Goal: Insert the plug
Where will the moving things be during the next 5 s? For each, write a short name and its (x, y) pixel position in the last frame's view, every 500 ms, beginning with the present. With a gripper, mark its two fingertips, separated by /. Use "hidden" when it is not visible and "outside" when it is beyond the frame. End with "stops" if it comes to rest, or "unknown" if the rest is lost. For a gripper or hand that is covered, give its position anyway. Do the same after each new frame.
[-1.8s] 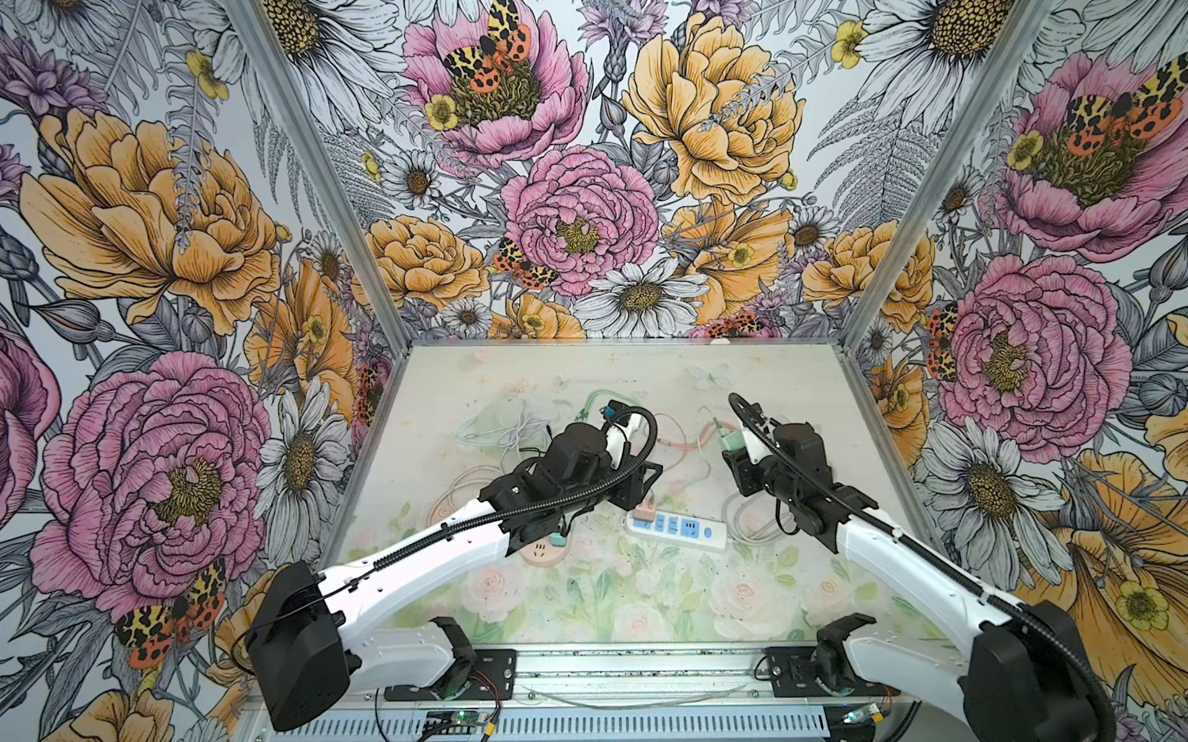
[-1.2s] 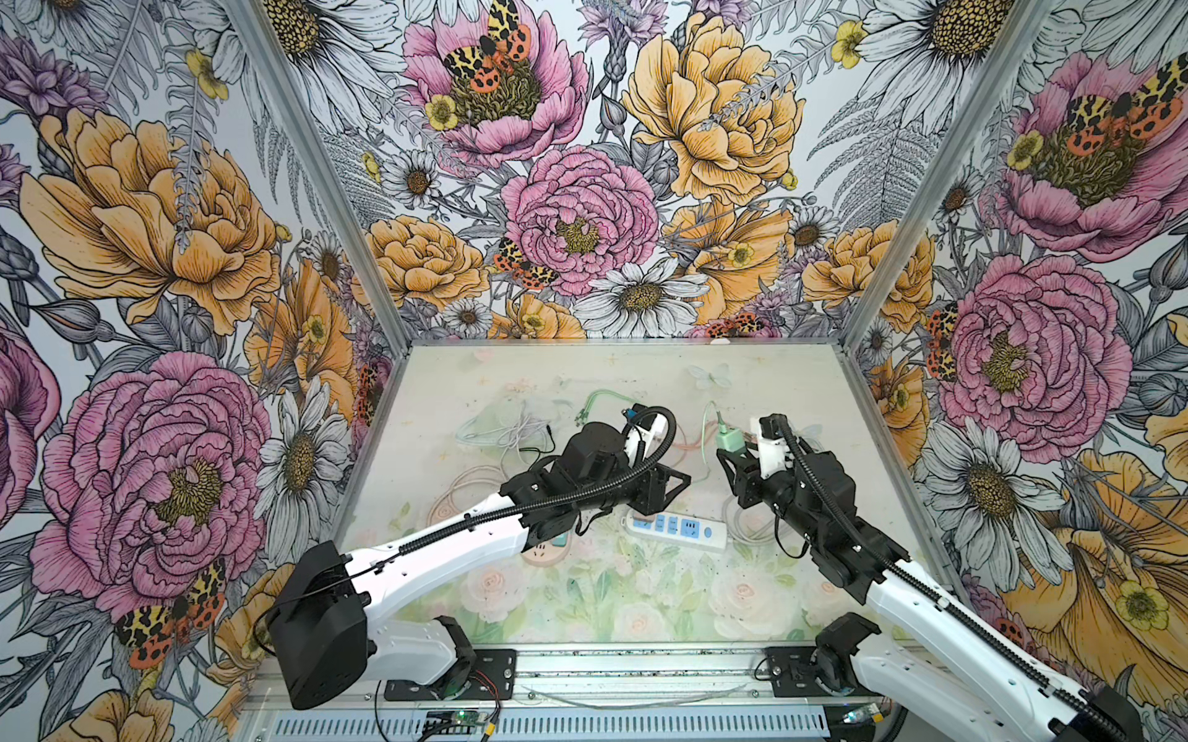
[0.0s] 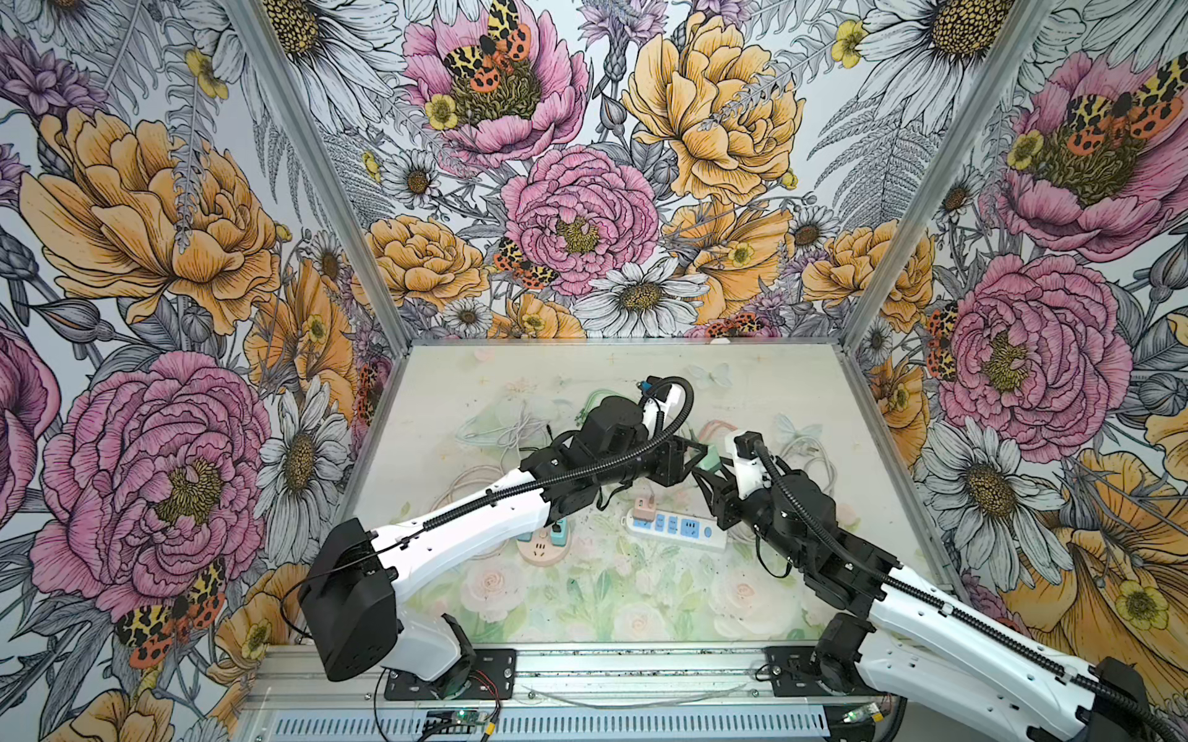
green plug with cable: (711, 460) (695, 464) (680, 467) (665, 471) (666, 476) (667, 482) (675, 478) (706, 437) (711, 425) stops
left gripper: (709, 447)/(698, 464) (696, 455)/(686, 469) (683, 463)/(674, 475) (670, 471)/(663, 480) (671, 478)/(663, 487) (671, 484)/(664, 494) (667, 486)/(660, 496) (643, 469)/(636, 478) (662, 464)/(648, 468) (691, 463)/(668, 459) (715, 461)/(685, 452)
right gripper: (692, 469)/(720, 462) (688, 483)/(712, 464) (684, 497)/(704, 466) (679, 510)/(696, 467) (675, 509)/(689, 473) (670, 507)/(683, 478) (672, 497)/(684, 475) (701, 451)/(719, 439) (706, 437)/(723, 429) (705, 432)/(719, 426) (703, 428)/(716, 423)

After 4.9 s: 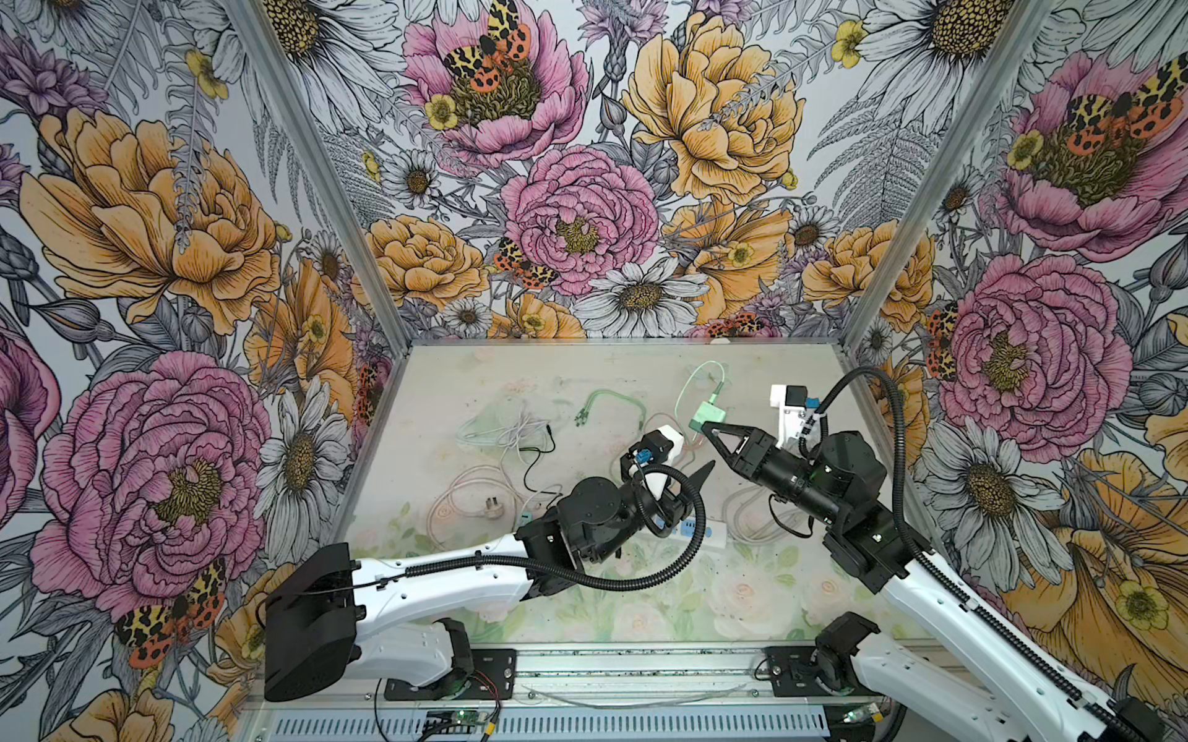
green plug with cable: (707, 417) (706, 416) (705, 415) (704, 414) (704, 414) (702, 414) (675, 407) (678, 424) (681, 427) (679, 436) (672, 429)
left gripper: (715, 462)/(685, 453) (715, 457)/(687, 448) (716, 452)/(690, 443) (716, 447)/(692, 438) (713, 445)/(698, 434) (709, 438)/(694, 429) (680, 422)/(666, 413) (680, 438)/(668, 427) (682, 440)/(671, 429) (678, 447)/(668, 436) (672, 444)/(661, 431)
right gripper: (704, 429)/(716, 423) (702, 428)/(715, 422) (701, 427)/(713, 422) (700, 427)/(711, 421) (700, 427)/(711, 421) (698, 427)/(709, 421) (703, 425)/(707, 417) (698, 423)/(702, 416) (691, 428)/(694, 421) stops

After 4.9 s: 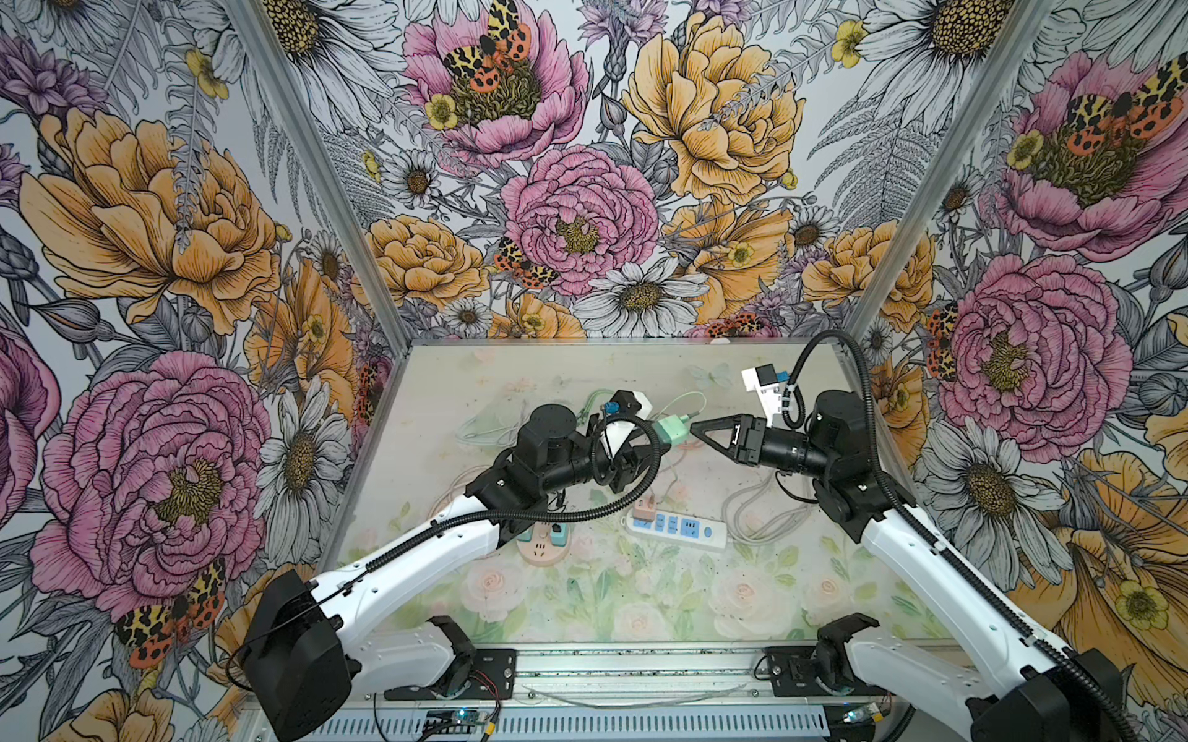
left gripper: (672, 443)/(661, 430) (670, 445)/(659, 432) (676, 451)/(665, 438) (677, 452)/(665, 438) (678, 454)/(665, 439) (678, 457)/(666, 444) (680, 456)/(668, 443) (683, 452)/(672, 441) stops
right gripper: (689, 430)/(692, 423) (687, 429)/(691, 421) (683, 430)/(687, 423) (680, 434)/(683, 426) (677, 436)/(681, 429) (676, 437)/(680, 430) (677, 442)/(681, 435) (679, 450)/(683, 442) stops

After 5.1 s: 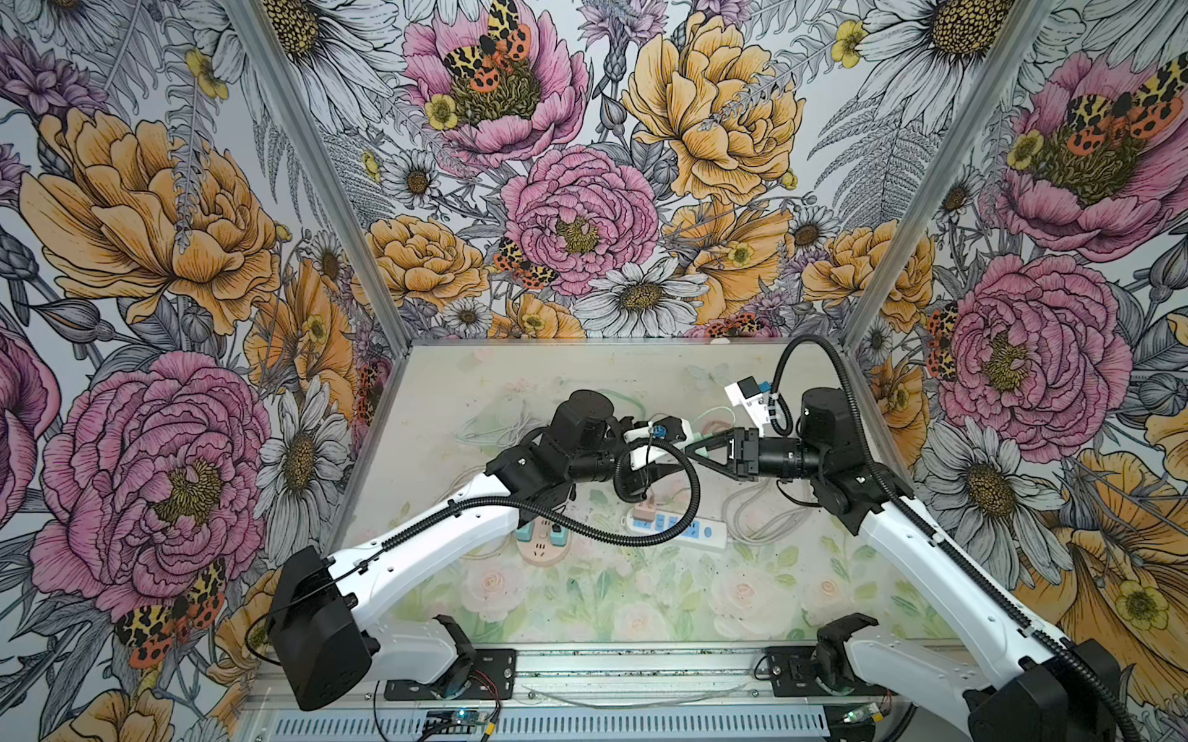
green plug with cable: (691, 445) (691, 445) (698, 441) (704, 437) (710, 431) (715, 423) (718, 424) (721, 454) (726, 497) (716, 505) hidden
left gripper: (687, 462)/(679, 447) (687, 462)/(679, 447) (683, 460)/(676, 446) (679, 457)/(673, 446) (691, 466)/(682, 453) (712, 483)/(700, 467) (693, 443)/(683, 441) (664, 406)/(655, 420) (663, 415)/(651, 437) (657, 425)/(645, 443) (651, 433)/(640, 445)
right gripper: (683, 453)/(687, 445) (683, 453)/(687, 445) (692, 447)/(695, 439) (700, 442)/(704, 433) (707, 435)/(710, 425) (712, 426)/(715, 417) (715, 428)/(718, 418) (715, 457)/(720, 448) (719, 501)/(724, 492) (708, 508)/(716, 500) (701, 516)/(710, 509)

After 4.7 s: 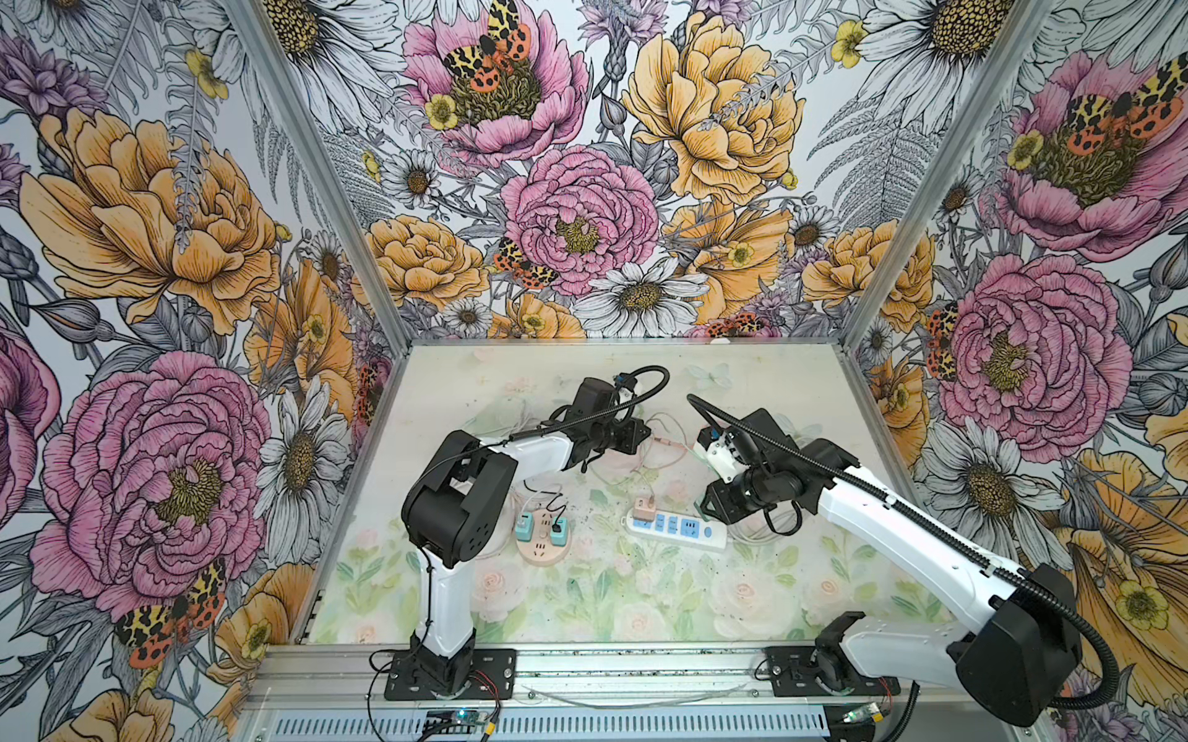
left gripper: (651, 430)/(640, 445) (651, 436)/(640, 445) (653, 436)/(642, 445) (654, 440)/(643, 448) (656, 443)/(645, 450) (659, 445)/(648, 452) (650, 458)/(639, 463) (650, 451)/(640, 458) (672, 462)/(661, 466) (674, 468)/(661, 473) (677, 471)/(662, 477)

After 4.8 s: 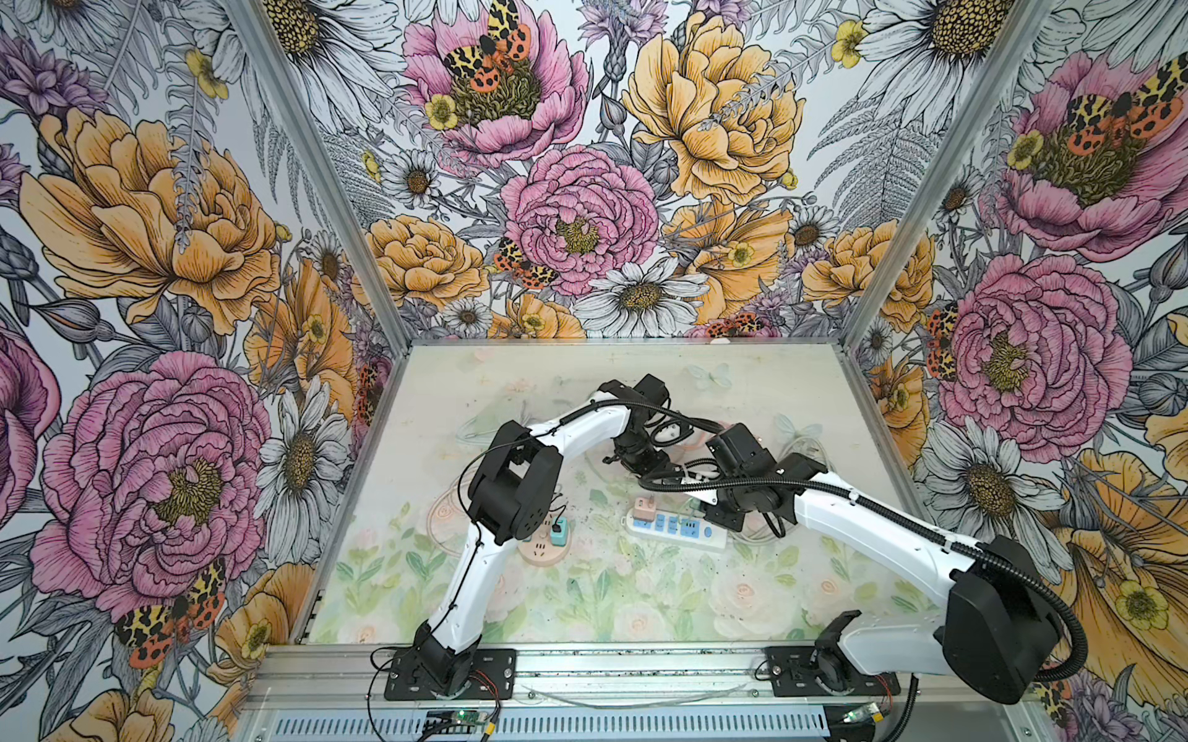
left gripper: (676, 471)/(661, 477) (679, 471)/(663, 477) (675, 466)/(660, 473) (660, 452)/(647, 462) (656, 452)/(644, 460) (659, 455)/(646, 462) (662, 457)/(649, 464) (665, 459)/(652, 466) (668, 460)/(655, 467) (666, 452)/(651, 459) (647, 433)/(631, 445)

